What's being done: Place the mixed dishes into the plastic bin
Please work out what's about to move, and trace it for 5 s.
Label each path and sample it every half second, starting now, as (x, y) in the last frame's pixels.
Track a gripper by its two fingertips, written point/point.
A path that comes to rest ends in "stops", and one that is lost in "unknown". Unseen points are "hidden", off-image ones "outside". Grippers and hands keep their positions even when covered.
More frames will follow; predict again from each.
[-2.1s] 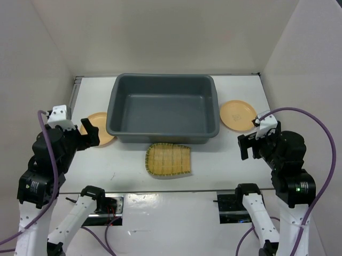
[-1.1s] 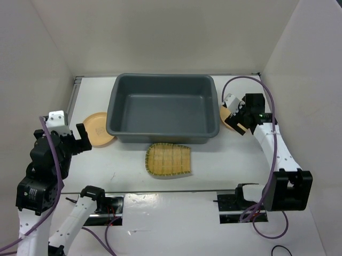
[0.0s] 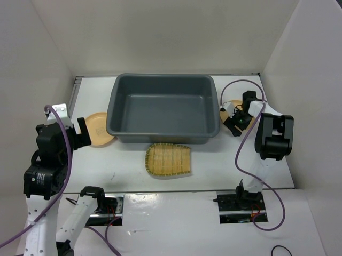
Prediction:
orange round plate: (238, 115) (250, 111) (246, 87) (222, 95) (194, 110) (189, 113) (187, 116) stops
orange round plate: (98, 129) (98, 129) (98, 129) (98, 129) (98, 129) (98, 129) (98, 129) (98, 129) (98, 129) (100, 128) (94, 107)
robot's left gripper: (59, 134)/(84, 130) (56, 137)/(81, 131) (56, 137)/(81, 131) (54, 138)/(79, 132) (53, 139)/(79, 133) (56, 136)/(81, 131) (61, 131)/(84, 124) (78, 131)/(93, 120) (82, 143)/(95, 131) (88, 146)/(94, 140) (74, 133)/(74, 133)
robot's right gripper: (234, 136)/(240, 127) (239, 123)/(239, 123) (240, 105)/(240, 105) (183, 94)/(183, 94) (185, 125)/(185, 125) (186, 125)/(186, 123) (192, 111)/(200, 100) (215, 129)/(228, 121) (221, 128)/(234, 122) (226, 131)/(244, 121) (223, 132)/(240, 123)

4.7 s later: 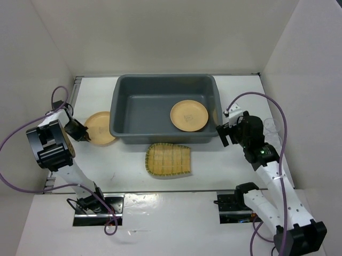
orange round plate: (102, 128) (89, 94) (136, 78) (180, 99) (190, 111) (190, 114) (190, 115) (190, 115) (190, 115) (192, 114) (193, 113)
robot's left gripper: (89, 140)/(89, 140) (59, 116)/(59, 116) (124, 91)/(124, 91) (166, 104)/(166, 104) (174, 113)/(174, 113) (164, 116)/(179, 113) (135, 87)/(155, 85) (128, 167)/(144, 164) (132, 163)/(147, 158) (136, 162)/(151, 156) (139, 158)/(155, 153)

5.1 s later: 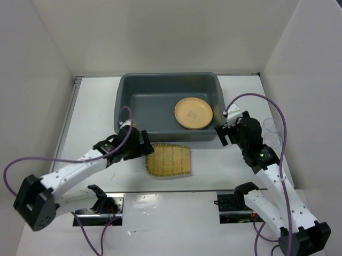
woven bamboo tray: (168, 159) (168, 159) (168, 159) (168, 159) (173, 163) (173, 157) (186, 116) (189, 110) (191, 106) (194, 102) (193, 103)
robot's left gripper: (136, 154)/(153, 149) (132, 168)/(146, 163) (135, 175)/(150, 169) (141, 172)/(156, 168) (150, 168)/(154, 167) (151, 160)/(151, 160) (165, 122)/(165, 122) (171, 105)/(171, 105) (175, 108)/(175, 108) (177, 98)/(182, 96) (175, 108)/(188, 104)

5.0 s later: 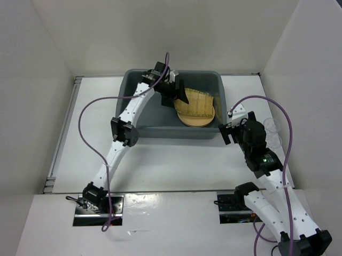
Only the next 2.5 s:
robot's left gripper: (175, 107)/(187, 103) (157, 78)/(172, 73) (121, 81)/(141, 76) (102, 114)/(121, 108) (99, 122)/(118, 116) (94, 121)/(113, 115)
robot's right gripper: (226, 129)/(245, 121) (235, 124)/(256, 118) (260, 122)/(279, 117) (253, 128)/(270, 123) (260, 129)/(260, 129) (231, 56)/(232, 56)

